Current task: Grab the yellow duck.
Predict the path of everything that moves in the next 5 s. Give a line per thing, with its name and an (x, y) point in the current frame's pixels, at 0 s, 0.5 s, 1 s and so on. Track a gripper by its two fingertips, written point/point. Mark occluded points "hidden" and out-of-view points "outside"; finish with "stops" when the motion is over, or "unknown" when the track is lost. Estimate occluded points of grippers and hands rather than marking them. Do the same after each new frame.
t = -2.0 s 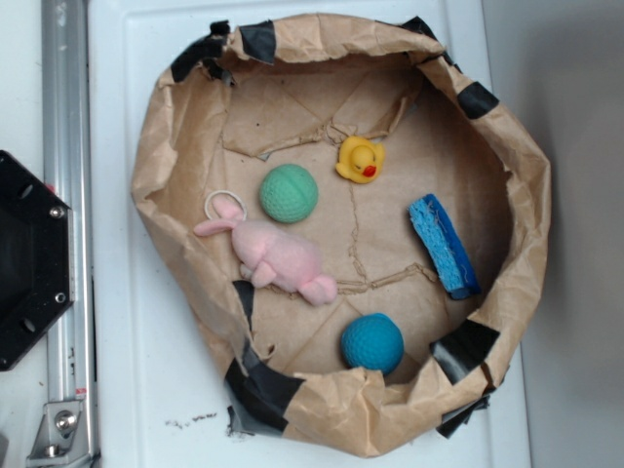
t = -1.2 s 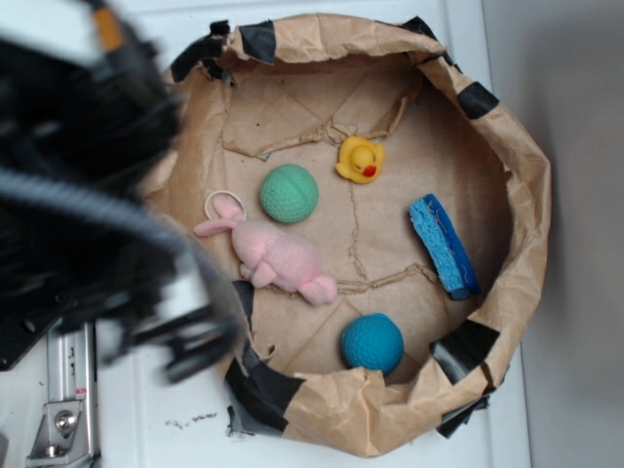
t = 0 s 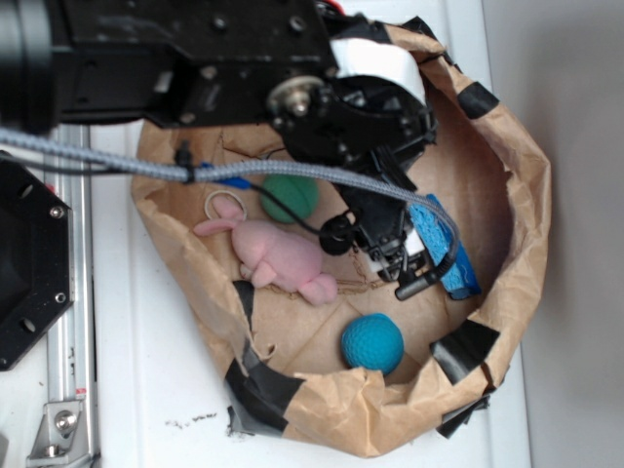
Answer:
black robot gripper: (385, 249)/(330, 107) (387, 249)/(330, 107) (398, 252)/(333, 105) (378, 242)/(335, 103) (374, 235)/(336, 102) (374, 242)/(340, 115) (373, 250)/(349, 127) (376, 252)/(356, 132) (390, 233)/(358, 112) (403, 213)/(360, 92) (422, 213)/(372, 90)

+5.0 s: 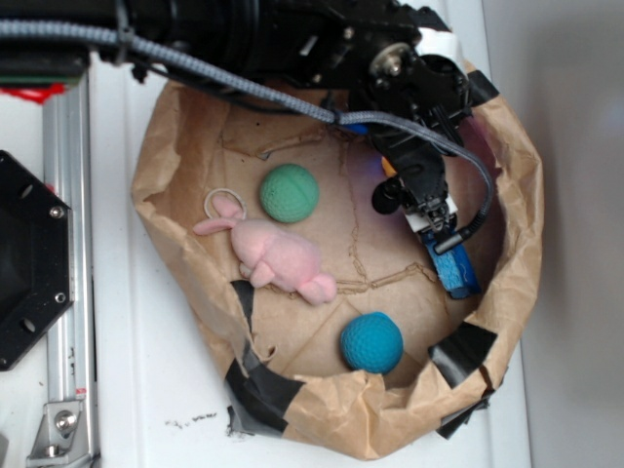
yellow rubber duck: (404, 162) (410, 161) (410, 164) (400, 176) (380, 187) (353, 198) (344, 199) (350, 199) (356, 199) (369, 200) (387, 203)
black robot gripper: (422, 213)/(372, 90) (434, 209)/(385, 92) (439, 208)/(392, 99) (421, 196)/(398, 147) (396, 204)/(378, 163) (367, 214)/(351, 174) (358, 215)/(342, 175) (363, 224)/(345, 160) (368, 233)/(348, 145) (381, 235)/(362, 147) (401, 233)/(383, 160)

